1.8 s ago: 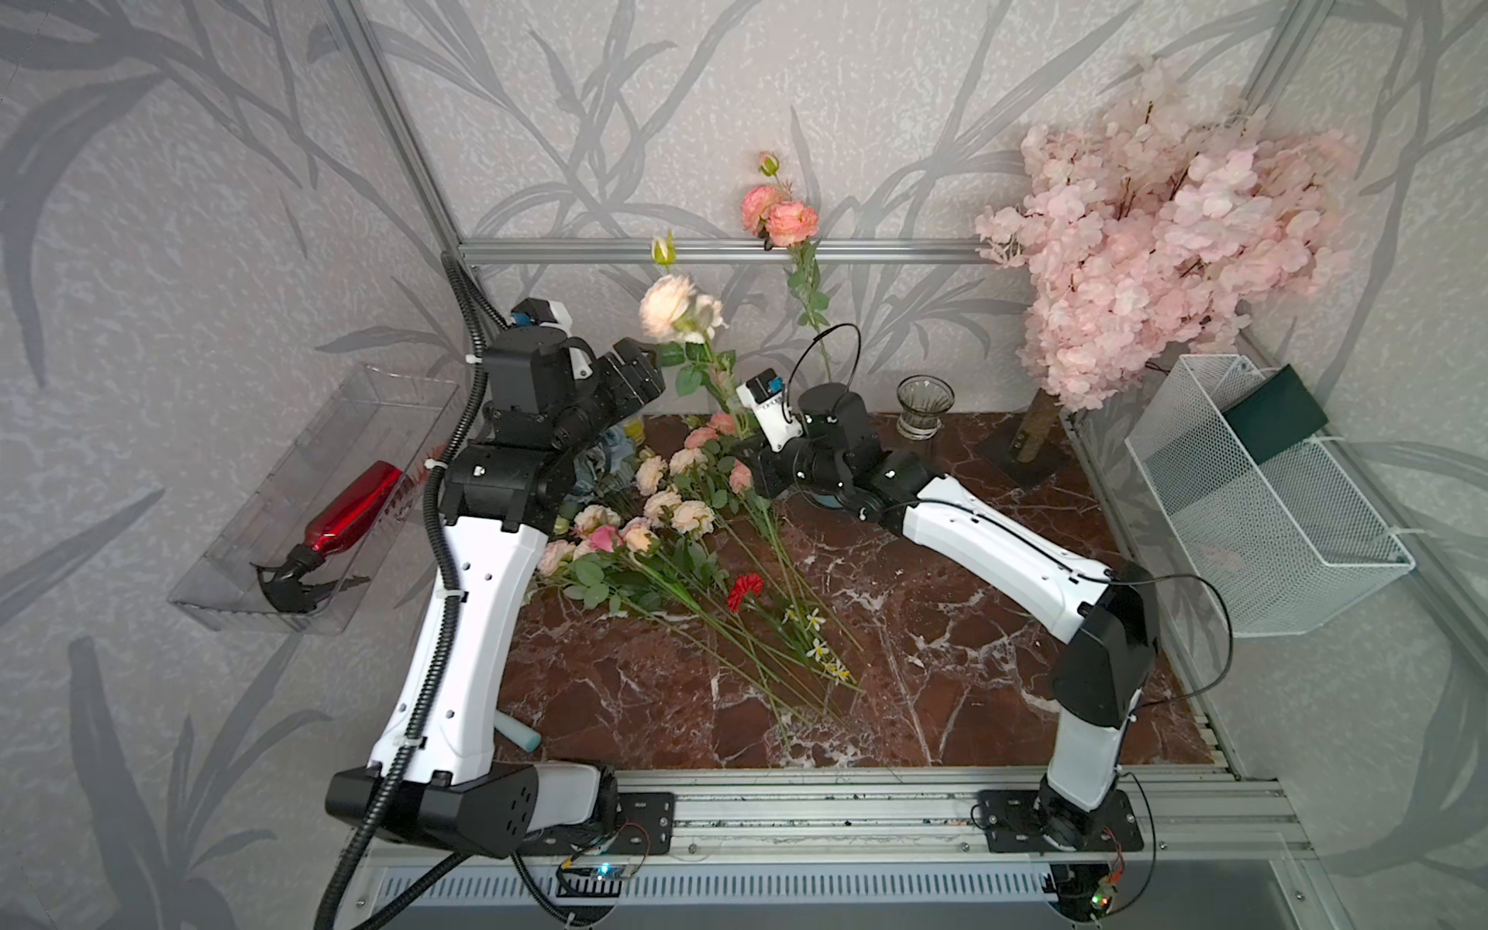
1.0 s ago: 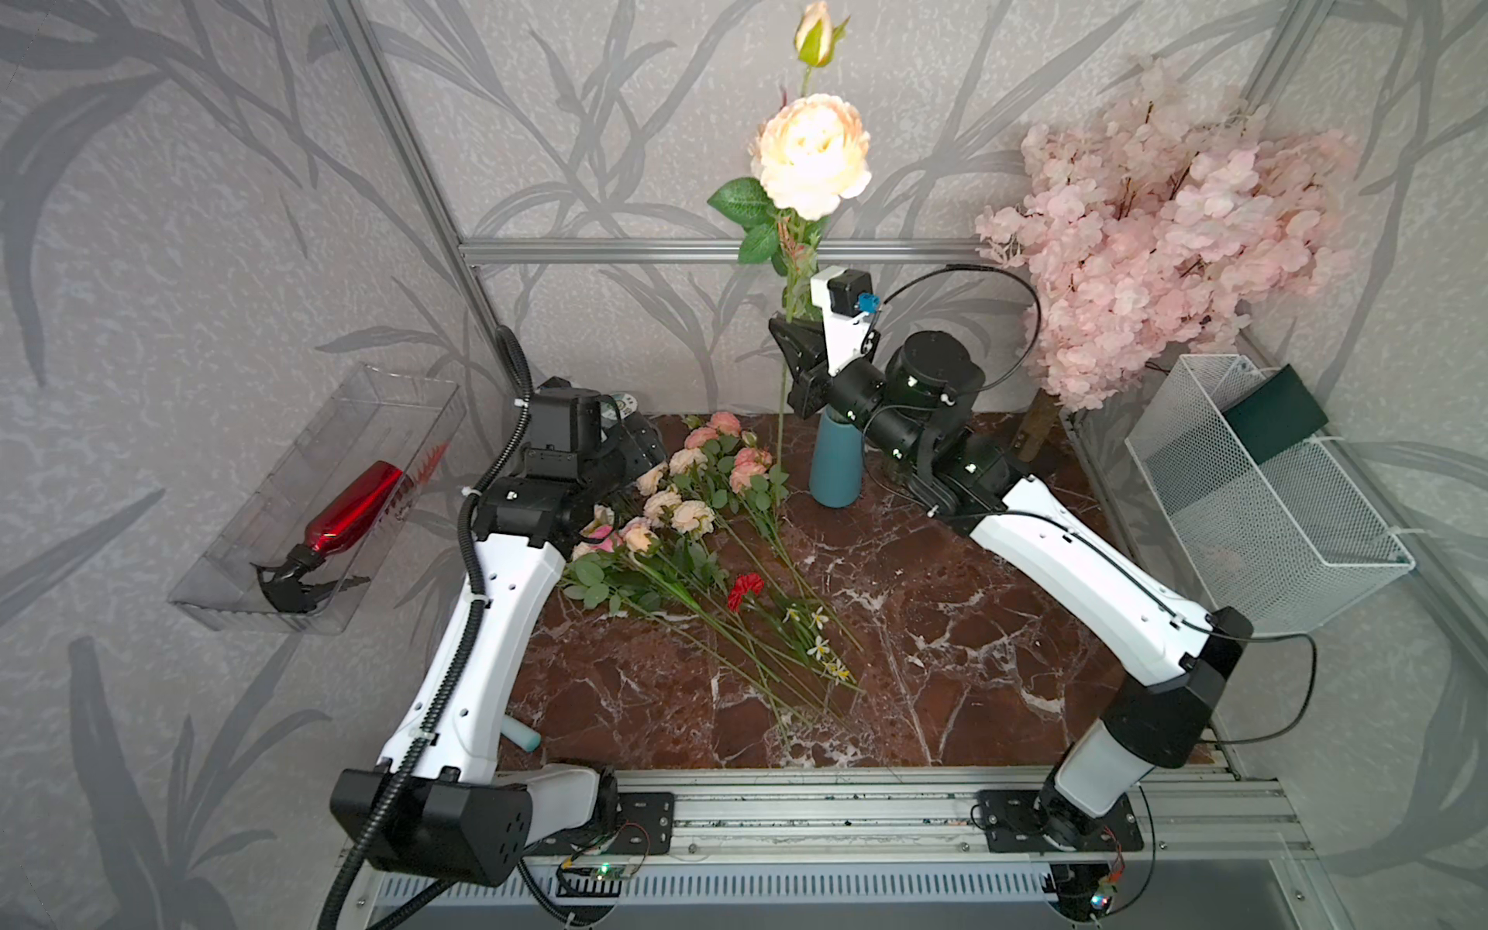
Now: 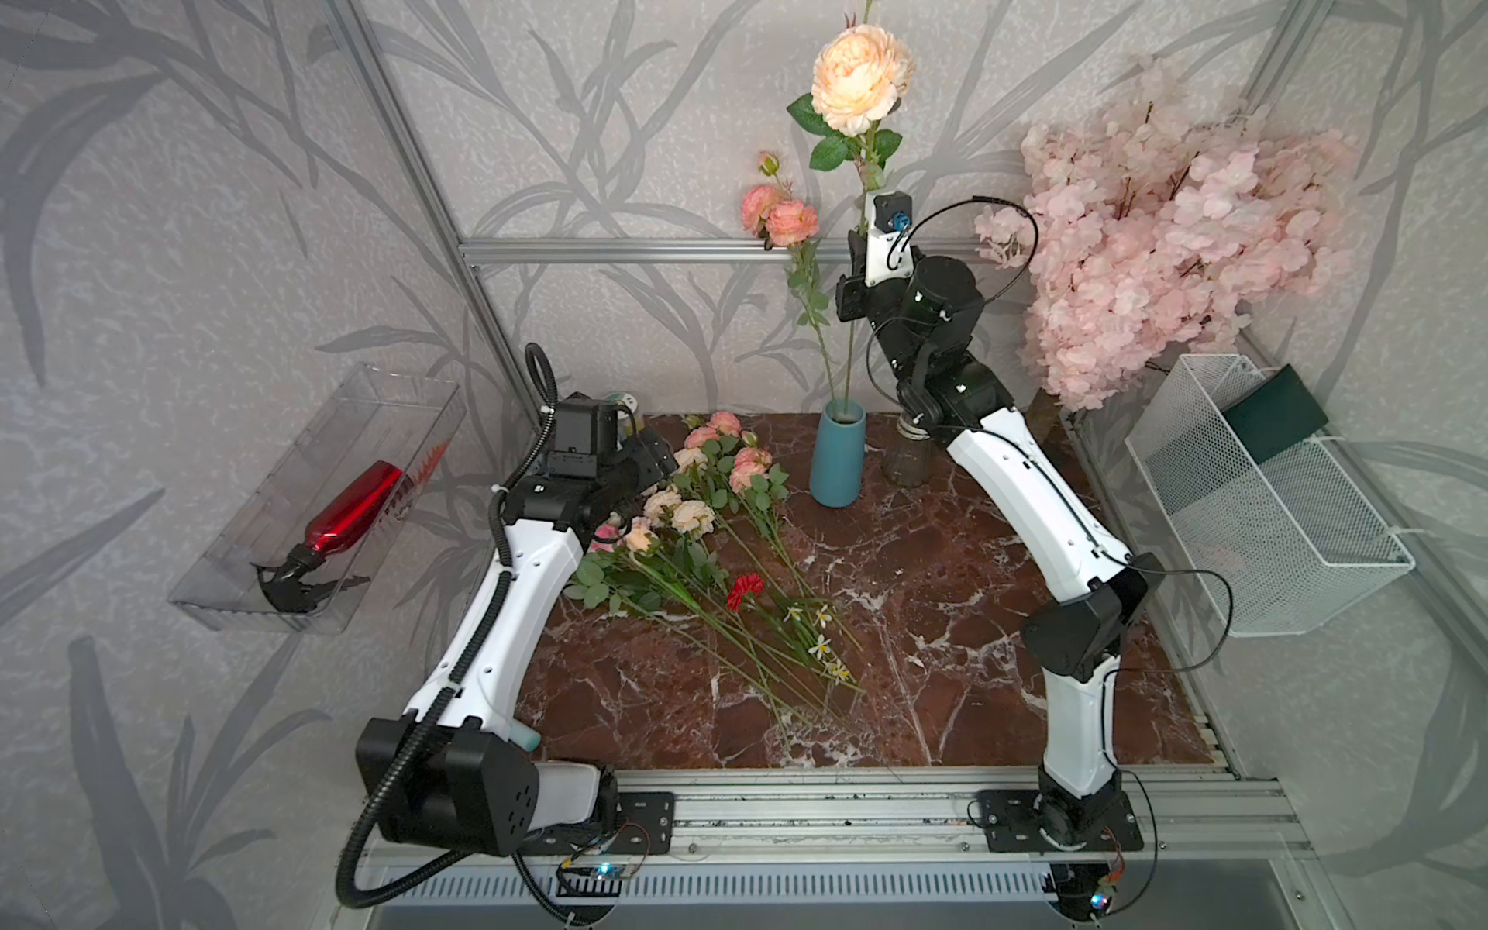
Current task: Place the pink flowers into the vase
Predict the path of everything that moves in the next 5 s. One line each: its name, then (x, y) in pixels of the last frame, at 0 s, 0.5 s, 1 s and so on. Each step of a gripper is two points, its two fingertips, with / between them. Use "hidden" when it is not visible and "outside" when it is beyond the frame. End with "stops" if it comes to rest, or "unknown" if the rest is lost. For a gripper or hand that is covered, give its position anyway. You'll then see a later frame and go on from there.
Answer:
cream-pink rose stem with bud: (856, 167) (884, 167) (870, 202) (850, 237) (842, 250) stops
robot's left gripper: (625, 475)/(666, 447) (628, 475)/(668, 447) (627, 475)/(668, 447) (628, 476)/(669, 447) (630, 482)/(670, 451) (622, 479)/(664, 448) (645, 454)/(687, 431) (657, 454)/(696, 431) (663, 485)/(696, 466) (681, 534)/(710, 523) (688, 532)/(703, 526)
robot's right gripper: (852, 232)/(854, 231) (873, 237)/(875, 237) (861, 279)/(862, 279) (847, 314)/(849, 313) (835, 344)/(856, 342) (855, 325)/(890, 321) (887, 388)/(927, 383) (893, 478)/(931, 472) (885, 492)/(922, 485) stops

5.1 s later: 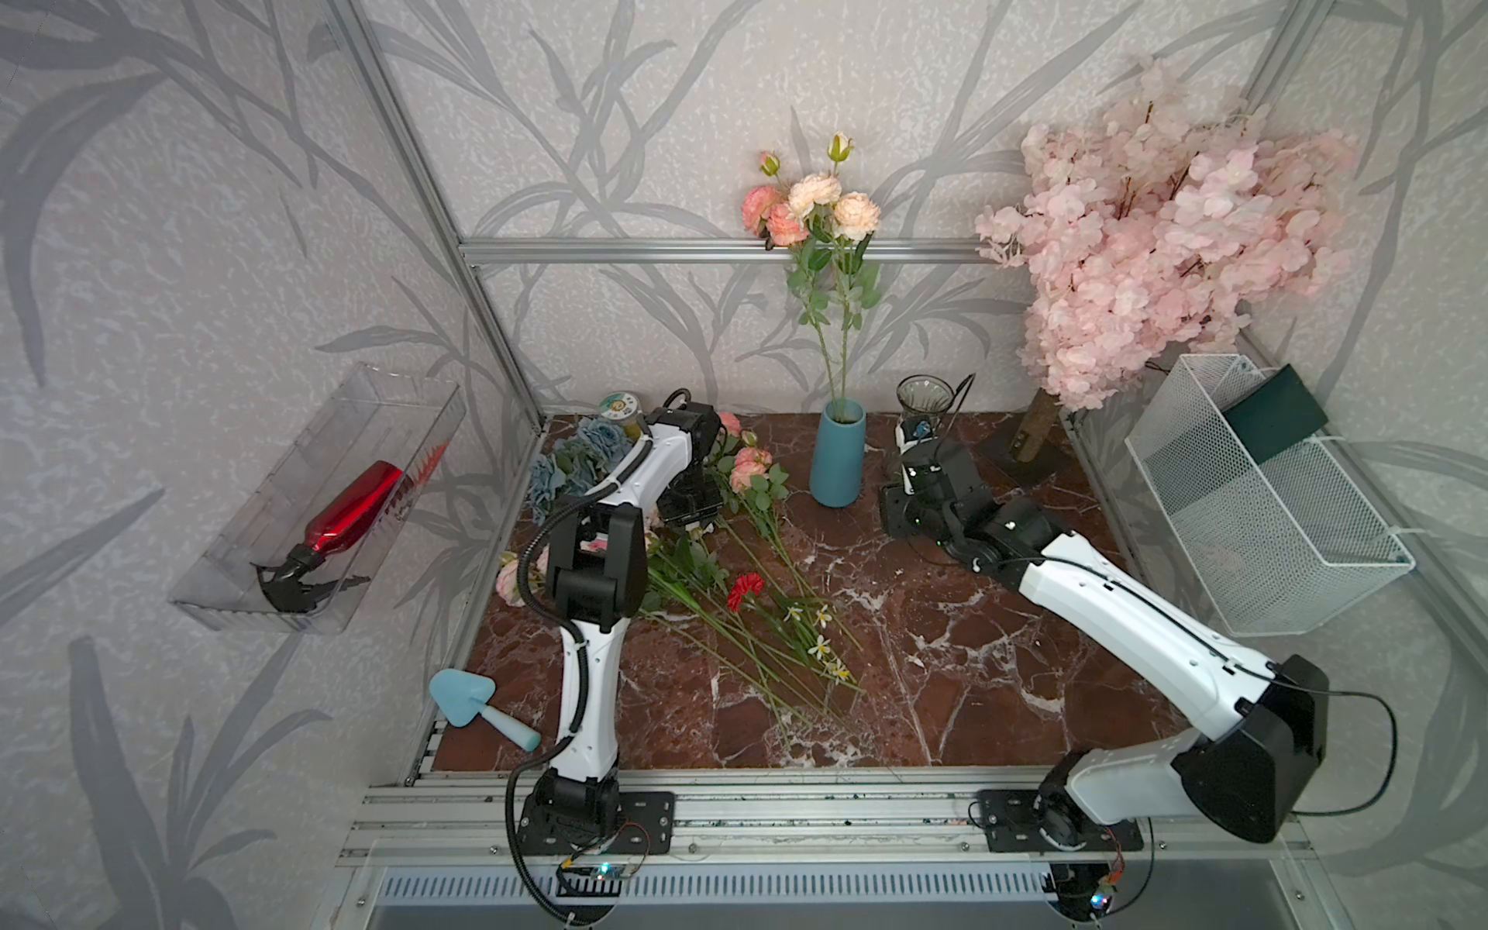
peach rose stem with two blooms: (707, 563) (707, 563) (707, 553) (706, 500) (709, 459) (709, 455) (710, 452) (714, 453) (719, 437) (749, 360) (802, 245)
robot's left gripper: (687, 534)/(704, 528) (692, 544)/(702, 542) (694, 529)/(694, 528) (684, 474)/(685, 474) (687, 430)/(687, 430) (690, 431)/(690, 431) (690, 427)/(690, 427) (694, 427)/(694, 427) (697, 429)/(698, 429) (636, 437)/(690, 415) (626, 449)/(679, 426)
robot's right gripper: (881, 493)/(917, 487) (879, 495)/(915, 489) (870, 503)/(904, 495) (825, 507)/(855, 494) (726, 507)/(745, 494) (706, 514)/(724, 499) (715, 506)/(732, 489) (712, 484)/(729, 466) (713, 479)/(714, 478) (750, 395)/(751, 395) (805, 275)/(807, 274)

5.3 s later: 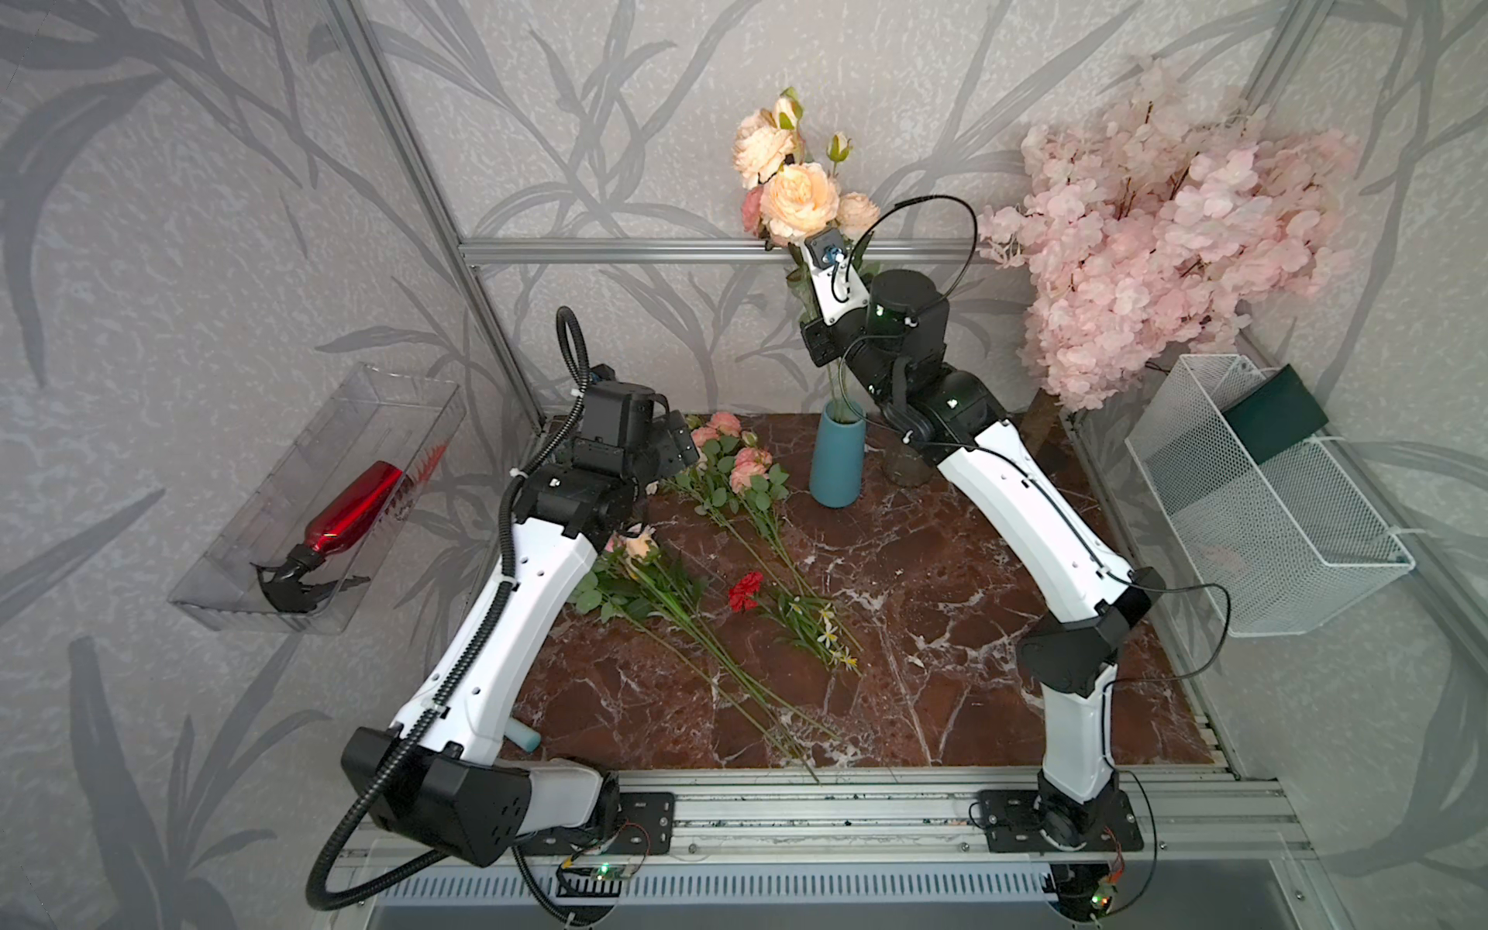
peach rose stem with two blooms: (809, 242) (879, 257) (923, 205) (925, 186) (874, 256) (864, 304) (892, 333) (922, 371) (933, 379) stops
robot's left gripper: (629, 452)/(682, 430) (633, 456)/(685, 434) (637, 458)/(688, 436) (636, 461)/(687, 437) (631, 463)/(682, 439) (659, 475)/(692, 454) (678, 506)/(698, 489) (723, 510)/(744, 495) (712, 523)/(731, 509) (719, 530)/(724, 527) (730, 518)/(731, 517)
robot's right gripper: (812, 280)/(814, 279) (874, 287)/(875, 287) (896, 263)/(898, 263) (899, 244)/(901, 244) (861, 295)/(862, 295) (837, 350)/(860, 347) (849, 362)/(888, 354) (863, 402)/(903, 394) (876, 420)/(916, 411) (874, 427)/(913, 419) (864, 439)/(901, 429)

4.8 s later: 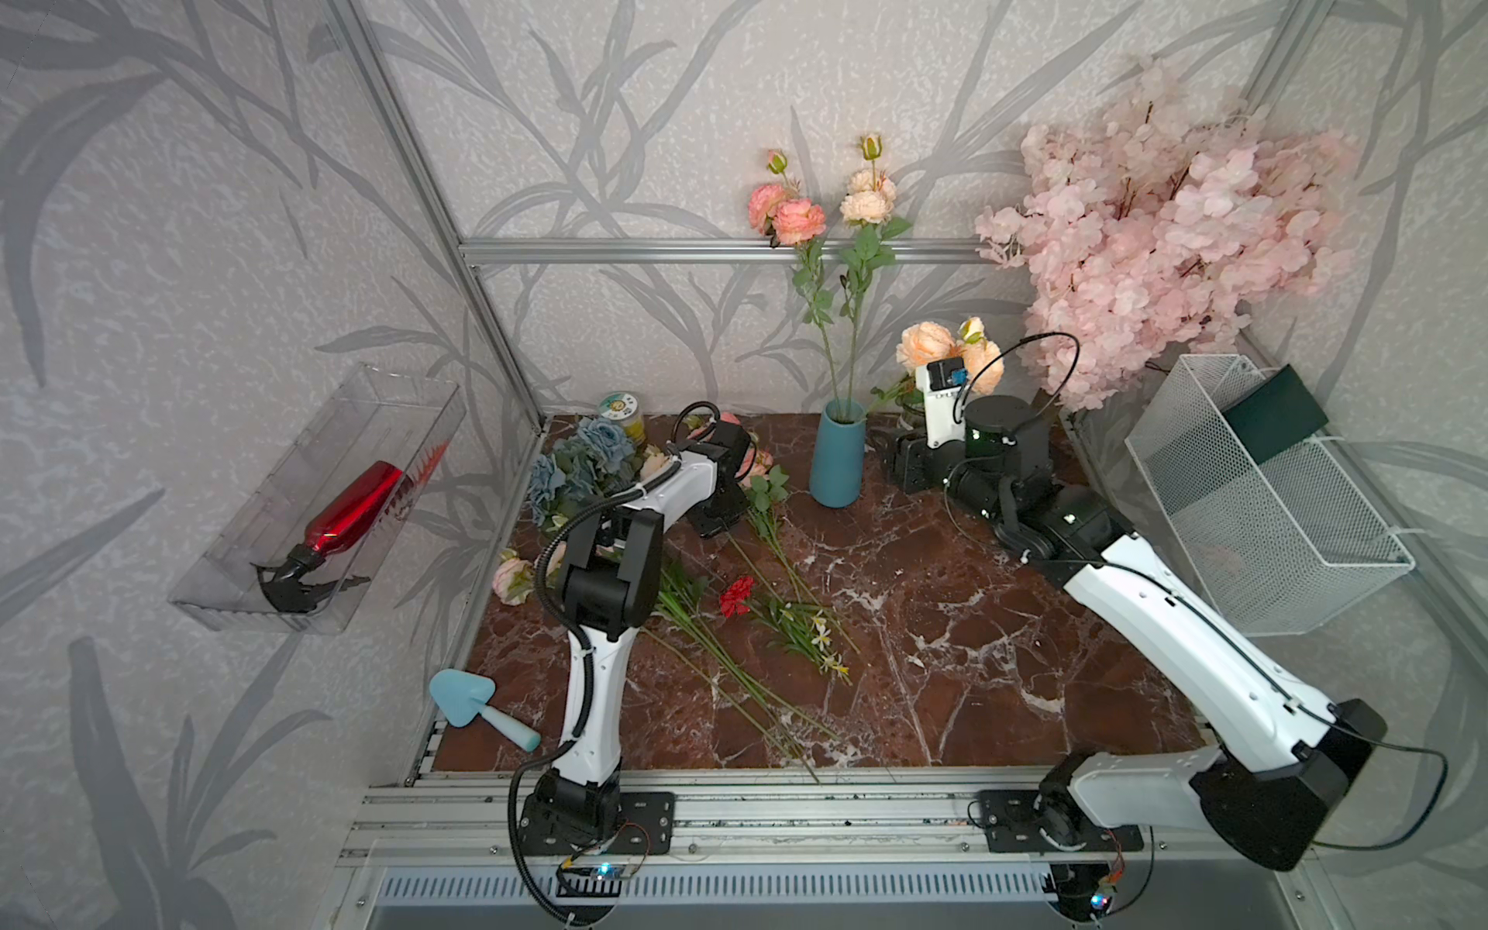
pale peach rose stem: (714, 514) (723, 472) (712, 445) (727, 429) (735, 425) (736, 412) (741, 342) (747, 217) (762, 182) (810, 149) (826, 191)
robot's left gripper: (723, 527)/(725, 526) (726, 477)/(728, 476) (717, 453)/(719, 452) (744, 445)/(746, 444) (753, 437)/(755, 436) (756, 434)/(757, 433) (716, 447)/(752, 431) (688, 456)/(723, 436) stops
robot's right gripper: (872, 433)/(910, 424) (830, 461)/(862, 447) (777, 500)/(801, 483) (759, 503)/(780, 484) (756, 496)/(771, 482) (754, 485)/(754, 484) (771, 425)/(772, 424) (768, 333)/(769, 332) (780, 282)/(782, 281) (817, 232)/(819, 231) (821, 283)/(823, 282)

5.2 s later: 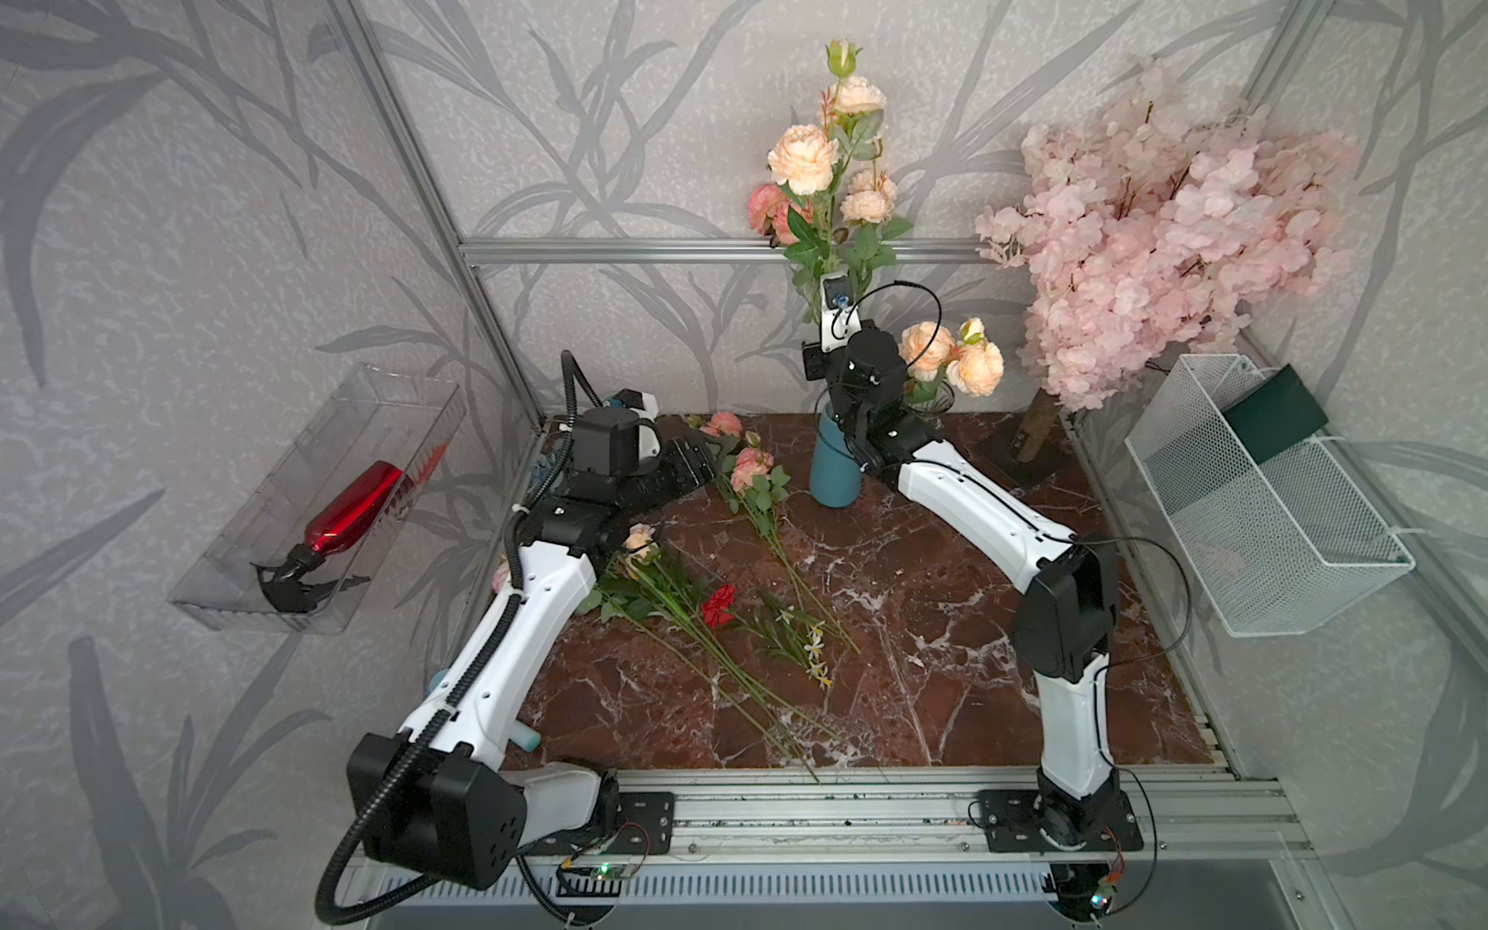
pale peach rose stem: (830, 219) (823, 260) (818, 279) (806, 305) (828, 264) (821, 276) (820, 276) (828, 303) (836, 339) (842, 355) (842, 354)
robot's left gripper: (690, 465)/(724, 445) (689, 465)/(723, 445) (683, 469)/(719, 448) (667, 482)/(705, 458) (665, 495)/(703, 468) (660, 500)/(697, 472) (656, 493)/(695, 465) (664, 502)/(702, 474) (685, 511)/(721, 488) (719, 529)/(739, 517) (738, 519)/(747, 513)
robot's right gripper: (825, 306)/(827, 305) (824, 349)/(825, 348) (824, 368)/(826, 368) (821, 368)/(847, 361) (830, 283)/(871, 272) (838, 317)/(840, 316) (827, 316)/(857, 306) (821, 336)/(859, 320) (919, 373)/(958, 362) (951, 484)/(989, 476) (938, 495)/(973, 488)

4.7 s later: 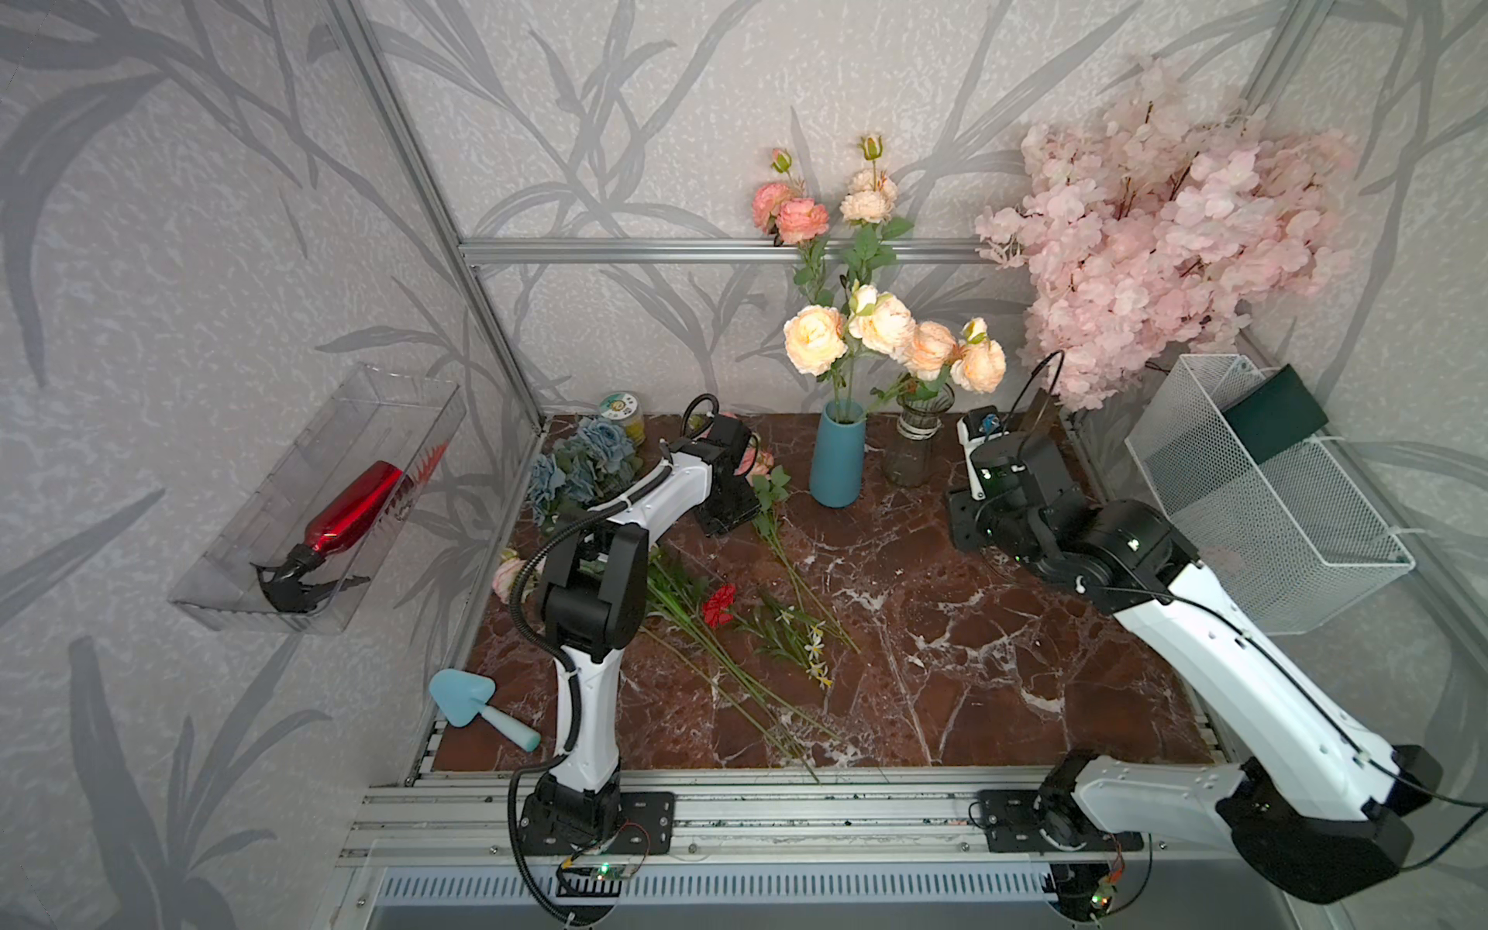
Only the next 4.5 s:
coral pink rose stem: (744, 495) (744, 495) (732, 487) (721, 478) (720, 466) (725, 451) stops
dusty pink rose stem: (777, 528) (777, 528) (761, 523) (746, 518) (740, 515) (742, 514) (743, 514) (743, 515) (740, 518) (728, 539)
robot's left gripper: (730, 529)/(745, 520) (740, 513)/(749, 506) (741, 514)/(747, 510) (725, 511)/(725, 511) (711, 480)/(712, 480) (728, 470)/(729, 470) stops
robot's right gripper: (945, 496)/(982, 488) (934, 498)/(968, 492) (932, 497)/(966, 491) (921, 501)/(953, 494) (886, 511)/(915, 501) (797, 523)/(807, 520) (747, 530)/(759, 526) (736, 509)/(739, 508) stops

